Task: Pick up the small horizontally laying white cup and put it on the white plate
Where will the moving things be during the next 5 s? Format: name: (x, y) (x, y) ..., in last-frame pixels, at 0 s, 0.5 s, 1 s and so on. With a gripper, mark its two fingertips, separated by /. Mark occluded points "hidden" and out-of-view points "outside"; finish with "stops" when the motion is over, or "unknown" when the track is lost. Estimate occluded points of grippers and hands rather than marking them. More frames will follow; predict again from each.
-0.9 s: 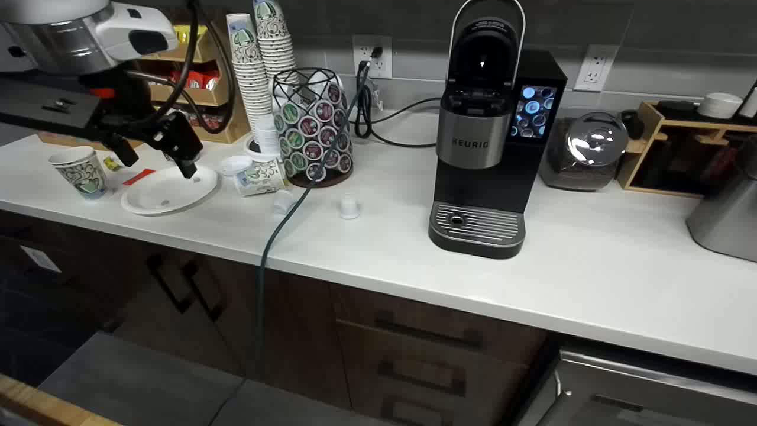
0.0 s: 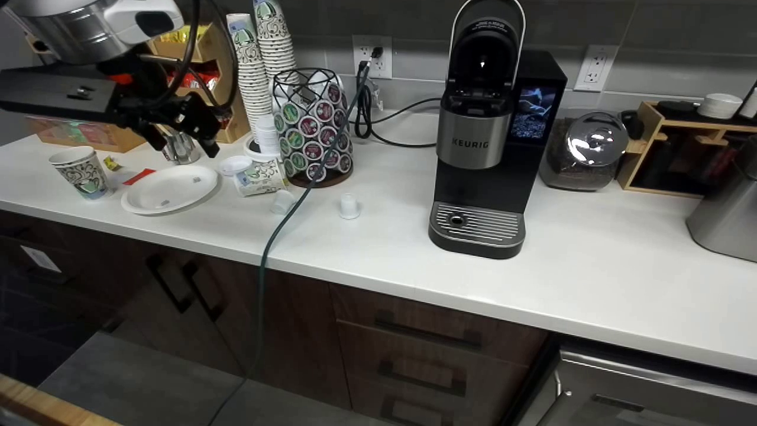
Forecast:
small white cup: (283, 202) (283, 202) (283, 202) (283, 202) (283, 202) (283, 202) (283, 202) (281, 202) (252, 188) (204, 168) (183, 166)
gripper: (214, 154)/(164, 149) (242, 159)/(200, 152) (257, 162)/(217, 154) (265, 172)/(227, 168) (291, 186)/(255, 188) (298, 191)/(263, 193) (296, 197)/(269, 197) (293, 199)/(274, 199) (269, 187)/(249, 186) (217, 164)/(193, 163) (190, 162)/(165, 161)

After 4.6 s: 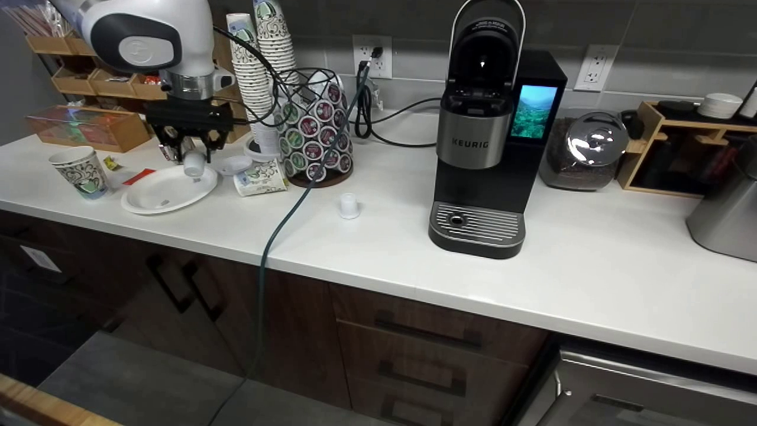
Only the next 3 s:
small white cup: (194, 164) (181, 167) (167, 169) (174, 169) (177, 169) stops
gripper: (207, 162)/(182, 162) (190, 162)/(165, 161) (180, 166)/(155, 166) (189, 168)/(167, 170) (188, 165)/(166, 167) (188, 157)/(150, 155) (168, 157)/(125, 151)

